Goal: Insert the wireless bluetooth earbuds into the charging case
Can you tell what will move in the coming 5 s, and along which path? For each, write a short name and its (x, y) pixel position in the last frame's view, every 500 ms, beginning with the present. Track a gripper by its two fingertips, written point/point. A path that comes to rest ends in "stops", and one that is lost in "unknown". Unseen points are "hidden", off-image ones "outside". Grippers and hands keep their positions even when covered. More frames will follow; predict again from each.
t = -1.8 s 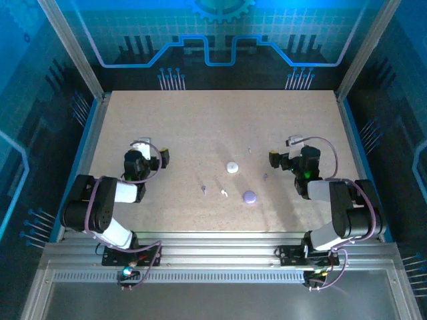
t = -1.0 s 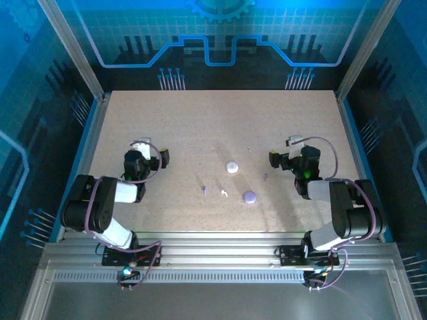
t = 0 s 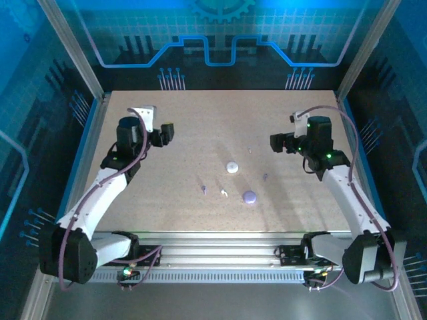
purple charging case: (250, 197) (250, 197) (250, 197) (250, 197) (250, 197) (250, 190) (251, 176) (247, 158) (242, 153) (236, 154) (233, 155)
robot's left gripper: (149, 122)/(169, 124) (165, 143)/(181, 144) (165, 149)/(182, 149) (165, 150)/(182, 149) (165, 151)/(182, 150) (165, 151)/(182, 150) (178, 148)/(193, 150) (206, 154)/(216, 163) (223, 158)/(231, 170) (224, 152)/(233, 164) (224, 150)/(232, 161)
robot's right gripper: (275, 137)/(298, 133) (262, 181)/(283, 178) (248, 198)/(266, 195) (243, 199)/(259, 194) (242, 200)/(255, 196) (243, 199)/(253, 196) (245, 174)/(254, 175) (243, 155)/(251, 159) (238, 146)/(244, 151) (234, 149)/(239, 153) (230, 149)/(235, 154)

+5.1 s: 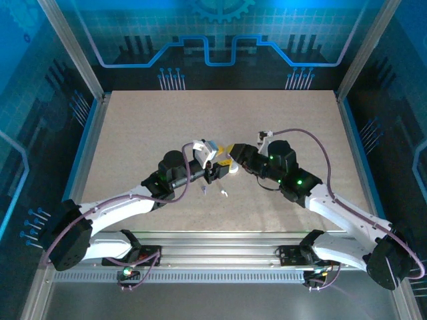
robot's left gripper: (224, 150)/(232, 160) (225, 150)/(231, 158) (227, 152)/(231, 156) (228, 154)/(230, 158) (228, 154)/(230, 158) (231, 158)/(232, 162) stops
robot's right gripper: (230, 149)/(235, 154) (228, 149)/(233, 154) (227, 149)/(232, 153) (235, 152)/(246, 151) (245, 162)/(253, 149) (243, 167)/(245, 150) (242, 167)/(241, 153) (241, 164)/(239, 151) (246, 162)/(246, 148) (239, 165)/(238, 152) (235, 160)/(235, 155)

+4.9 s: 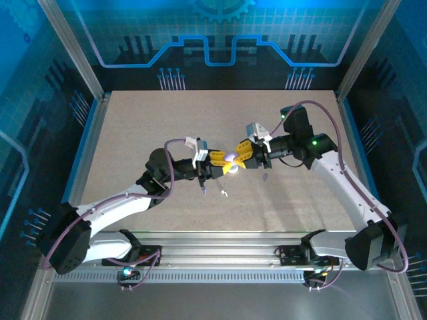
purple charging case: (232, 159) (233, 164) (229, 168) (226, 173) (226, 172) (227, 171) (227, 169) (227, 167) (228, 164) (202, 156) (176, 158)
robot's left gripper: (230, 159)/(231, 163) (226, 155)/(230, 171) (221, 165)/(224, 182) (224, 169)/(225, 183) (226, 170)/(227, 178) (225, 170)/(226, 175) (225, 170)/(226, 175) (225, 168)/(226, 173) (227, 167)/(228, 172) (207, 159)/(209, 163) (172, 158)/(176, 160)
robot's right gripper: (235, 160)/(235, 155) (237, 164)/(237, 160) (235, 171)/(235, 167) (230, 173)/(230, 170) (229, 173)/(228, 169) (230, 178)/(230, 162) (229, 174)/(230, 158) (232, 168)/(234, 154) (236, 158)/(240, 145) (239, 153)/(247, 141) (223, 172)/(233, 168)

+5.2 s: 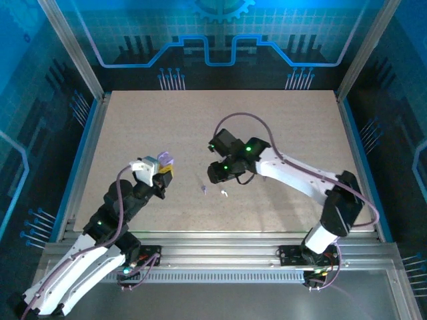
purple charging case: (165, 161) (157, 167) (156, 167) (156, 167) (156, 167) (156, 167) (159, 168) (167, 168) (179, 166) (189, 165) (191, 165)
robot's left gripper: (166, 163)/(171, 165) (158, 170)/(163, 172) (158, 171)/(162, 173) (158, 171)/(162, 173) (158, 171)/(162, 173) (158, 171)/(162, 173) (158, 171)/(163, 173) (169, 171)/(173, 173) (180, 169)/(184, 172) (190, 168)/(193, 171) (194, 170)/(197, 173)
robot's right gripper: (214, 177)/(223, 174) (203, 181)/(213, 179) (200, 187)/(209, 184) (200, 188)/(208, 186) (201, 189)/(207, 187) (203, 188)/(207, 187) (207, 187)/(210, 185) (210, 166)/(213, 166) (210, 155)/(213, 155) (201, 156)/(204, 155) (198, 156)/(200, 155)

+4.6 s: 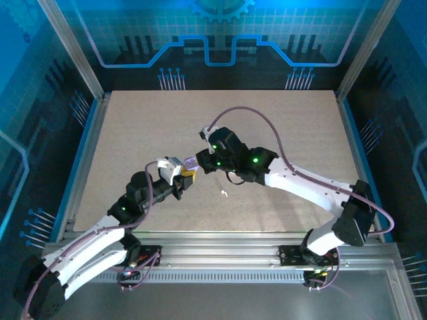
robot's right gripper: (200, 156)/(202, 155) (197, 157)/(199, 155) (193, 159)/(195, 158) (191, 160)/(193, 158) (191, 162)/(193, 160) (190, 164)/(192, 162) (190, 166)/(192, 163) (191, 167)/(193, 164) (193, 169)/(194, 166) (193, 172)/(194, 167) (196, 171)/(198, 161)

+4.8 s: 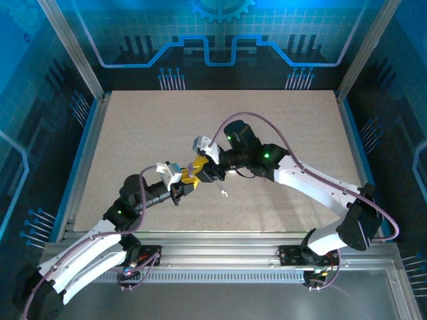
purple charging case: (192, 171) (196, 172) (200, 173) (202, 174) (203, 173) (203, 173) (203, 174) (202, 174) (202, 174) (203, 175) (207, 172)
purple earbud: (190, 172) (194, 173) (198, 175) (200, 175) (201, 175) (201, 175) (201, 175) (200, 175) (200, 175) (201, 176) (205, 173)
robot's left gripper: (196, 173)/(198, 177) (196, 172)/(199, 176) (199, 174)/(202, 178) (202, 177)/(204, 181) (202, 176)/(205, 180) (202, 177)/(205, 180) (202, 177)/(205, 181) (202, 177)/(204, 180) (202, 177)/(204, 180) (203, 177)/(205, 181) (206, 174)/(209, 177)
robot's right gripper: (193, 174)/(195, 166) (208, 165)/(213, 154) (237, 168)/(244, 165) (257, 170)/(266, 169) (263, 172)/(272, 171) (263, 175)/(270, 175) (263, 176)/(268, 176) (263, 176)/(268, 176) (264, 176)/(268, 176) (264, 169)/(267, 169) (264, 167)/(267, 168)

